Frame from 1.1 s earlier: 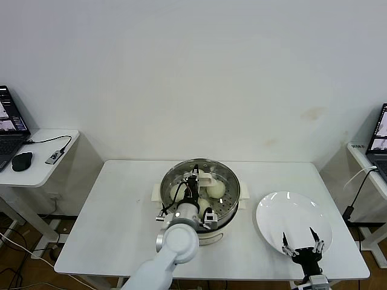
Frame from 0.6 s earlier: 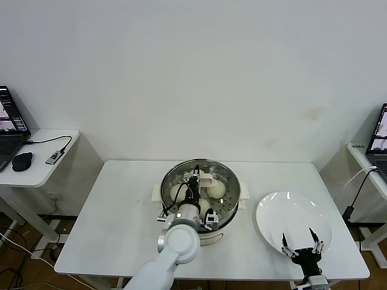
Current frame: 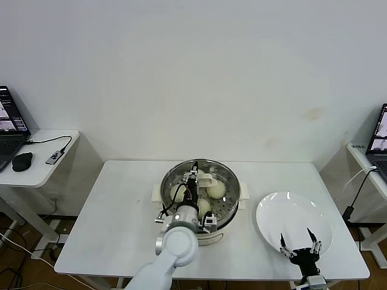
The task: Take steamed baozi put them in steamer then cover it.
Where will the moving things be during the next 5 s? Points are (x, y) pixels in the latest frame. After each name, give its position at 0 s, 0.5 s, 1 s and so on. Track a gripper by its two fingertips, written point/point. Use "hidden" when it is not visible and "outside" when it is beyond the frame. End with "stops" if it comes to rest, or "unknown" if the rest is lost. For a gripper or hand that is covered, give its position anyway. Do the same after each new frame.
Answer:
robot's left gripper: (199, 165)/(199, 171) (197, 159)/(198, 176) (202, 164)/(202, 171) (205, 168)/(205, 169) (204, 166)/(204, 168) (206, 167)/(206, 169) (206, 168)/(206, 169) (202, 164)/(203, 174) (189, 168)/(194, 186) (153, 191)/(174, 206) (112, 230)/(140, 231)
robot's right gripper: (311, 231)/(285, 235) (308, 232)/(283, 236) (308, 232)/(283, 236) (307, 232)/(282, 236) (307, 232)/(282, 236) (306, 233)/(281, 237) (305, 233)/(280, 238) (304, 233)/(279, 238) (303, 234)/(278, 239) (300, 232)/(275, 237) (288, 238)/(263, 245)

